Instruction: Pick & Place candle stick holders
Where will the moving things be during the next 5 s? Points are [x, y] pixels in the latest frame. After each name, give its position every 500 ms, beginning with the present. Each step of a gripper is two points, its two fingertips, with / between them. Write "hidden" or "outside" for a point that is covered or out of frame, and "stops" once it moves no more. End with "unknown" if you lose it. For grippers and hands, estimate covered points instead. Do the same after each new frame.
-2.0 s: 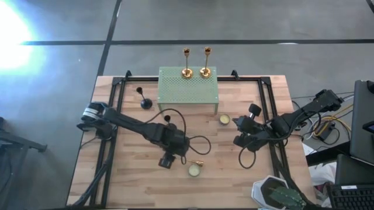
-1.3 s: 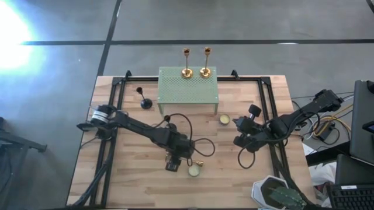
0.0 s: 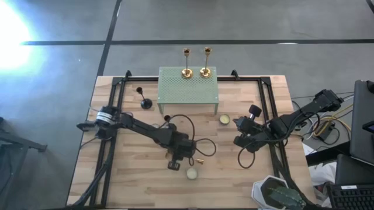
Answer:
gold candlestick holder: [183, 158] [192, 130] [173, 89] [170, 75] [170, 66] stops
robot's left gripper: [184, 157]/[184, 157] [191, 128]/[191, 129] [174, 85]/[174, 85] [172, 71]/[173, 71] [171, 63]/[171, 63] [174, 63]/[174, 63] [170, 61]/[171, 61] stops
robot's right gripper: [233, 120]/[233, 120] [233, 120]/[233, 119] [234, 115]/[234, 115] [236, 108]/[236, 107] stops

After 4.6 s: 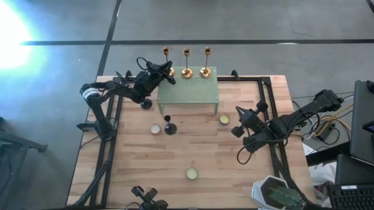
robot's left gripper: [170, 61]/[171, 62] [170, 61]/[172, 62] [168, 61]/[173, 64] [165, 61]/[170, 65] [153, 70]/[158, 74] [145, 86]/[149, 90] [143, 99]/[146, 103] [147, 110]/[149, 115] [154, 118]/[154, 124] [161, 119]/[161, 125] [168, 122]/[167, 127]

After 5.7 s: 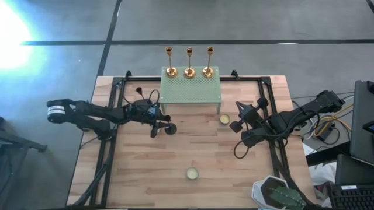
black candlestick holder: [169, 126] [167, 127] [167, 124] [176, 119] [187, 114] [196, 112] [198, 113] [198, 113] [203, 111] [206, 104] [204, 92]
robot's left gripper: [172, 121]/[171, 124] [169, 123]/[169, 123] [165, 120]/[165, 121] [173, 115]/[173, 116] [187, 108]/[187, 109] [197, 106]/[197, 107] [197, 108]/[197, 108] [197, 109]/[197, 109] [196, 107]/[195, 110] [175, 95]/[176, 100] [161, 92]/[163, 96]
robot's right gripper: [236, 102]/[236, 102] [236, 103]/[236, 103] [236, 104]/[236, 104] [223, 113]/[223, 113] [215, 115]/[217, 112] [204, 117]/[207, 110] [197, 115]/[199, 110] [195, 111]/[195, 110] [198, 110]/[198, 110] [205, 103]/[205, 103] [203, 86]/[203, 86]

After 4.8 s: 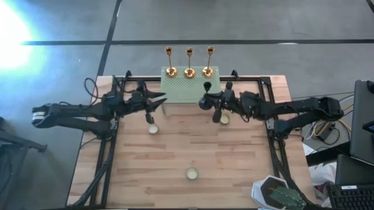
black candlestick holder: [206, 98] [202, 85] [198, 80] stops
robot's left gripper: [164, 92]/[165, 97] [162, 91]/[163, 95] [161, 91]/[163, 95] [162, 91]/[163, 96] [162, 91]/[163, 96] [162, 91]/[163, 96] [162, 93]/[164, 97] [156, 89]/[158, 93] [145, 94]/[149, 95] [142, 104]/[145, 106] [136, 104]/[139, 105]
robot's right gripper: [204, 95]/[204, 95] [200, 82]/[200, 82] [196, 77]/[196, 76] [196, 75]/[196, 74] [197, 75]/[197, 75] [197, 77]/[198, 76] [197, 78]/[200, 73] [209, 85]/[212, 78] [222, 90]/[225, 84] stops

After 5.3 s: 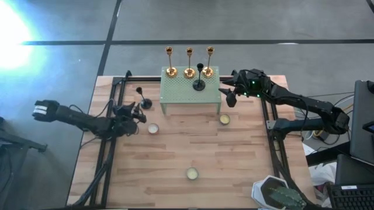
black candlestick holder: [144, 100] [144, 100] [144, 100] [145, 99] [146, 96] [145, 86] [157, 86] [172, 80] [174, 79] [176, 77] [177, 77]
robot's left gripper: [136, 103]/[140, 104] [139, 96]/[143, 98] [142, 94]/[145, 95] [144, 93]/[145, 93] [148, 91]/[148, 91] [146, 80]/[146, 81] [158, 79]/[159, 79] [174, 75]/[174, 75] [178, 73]/[179, 73] stops

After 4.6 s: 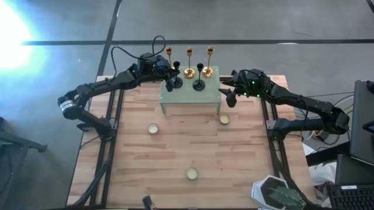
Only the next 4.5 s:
robot's left gripper: [179, 71]/[179, 71] [180, 71]/[180, 72] [180, 71]/[180, 72] [179, 70]/[181, 73] [176, 67]/[177, 70] [175, 69]/[177, 73] [162, 75]/[166, 83] [143, 83]/[147, 90] [145, 100]/[147, 106] [150, 113]/[152, 119]
robot's right gripper: [218, 89]/[222, 83] [218, 89]/[222, 83] [218, 89]/[222, 83] [218, 89]/[222, 83] [218, 89]/[222, 83] [218, 90]/[221, 84] [218, 90]/[222, 85] [229, 94]/[232, 88] [231, 111]/[232, 106] [231, 127]/[232, 123]

